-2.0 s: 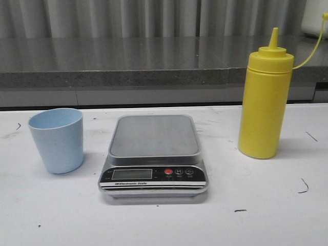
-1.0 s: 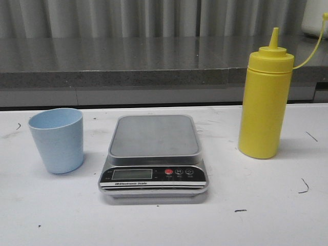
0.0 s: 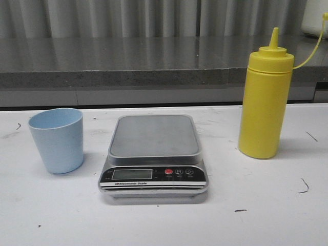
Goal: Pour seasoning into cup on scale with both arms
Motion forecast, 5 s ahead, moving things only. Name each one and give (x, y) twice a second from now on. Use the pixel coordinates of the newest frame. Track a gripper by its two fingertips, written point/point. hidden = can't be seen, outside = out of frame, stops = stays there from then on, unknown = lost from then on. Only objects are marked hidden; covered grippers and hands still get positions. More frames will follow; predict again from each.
light blue cup: (57, 140) (57, 140) (57, 140) (57, 140) (57, 140) (58, 140) (65, 130) (100, 92) (137, 104) (151, 109) (151, 109)
robot's left gripper: outside outside outside outside outside/(24, 94) (25, 126)/(52, 127) (50, 130)/(54, 130) (94, 71)/(96, 71) (137, 95)/(139, 95) (130, 98)/(146, 100) (87, 32)/(107, 32)

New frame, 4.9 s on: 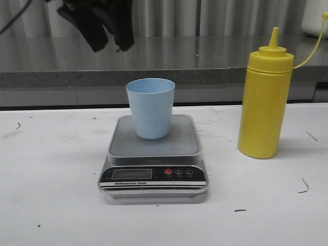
yellow squeeze bottle: (265, 100) (265, 100) (265, 100) (265, 100) (265, 100) (265, 100) (265, 100) (264, 99) (263, 93) (249, 61) (233, 62)
robot's left gripper: (106, 48)/(126, 48) outside outside stops
robot's right gripper: outside outside outside outside outside (299, 103)/outside (263, 110)/(303, 110) (242, 102)/(277, 102) (241, 101)/(268, 101) (232, 67)/(255, 56) (222, 88)/(229, 64)

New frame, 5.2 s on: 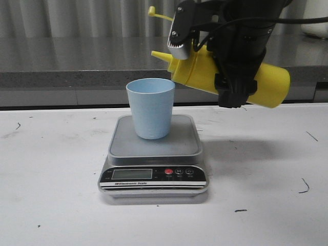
yellow squeeze bottle: (228, 76) (238, 53) (228, 34) (228, 38) (244, 39) (285, 27) (279, 65) (272, 89) (274, 95) stops
robot's right gripper: (225, 95)/(227, 71) (242, 70)/(233, 44) (234, 50)/(221, 25) (231, 56)/(221, 30) (229, 59)/(240, 34) (270, 33)/(298, 25) (257, 74)/(283, 69) (248, 93)/(273, 89) (246, 100)/(276, 95) (267, 102)/(302, 98) outside

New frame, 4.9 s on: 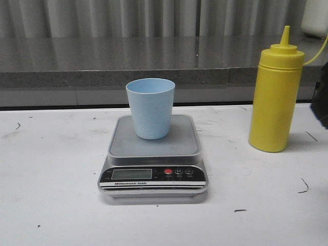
robot's right gripper: (325, 103)/outside outside outside stops

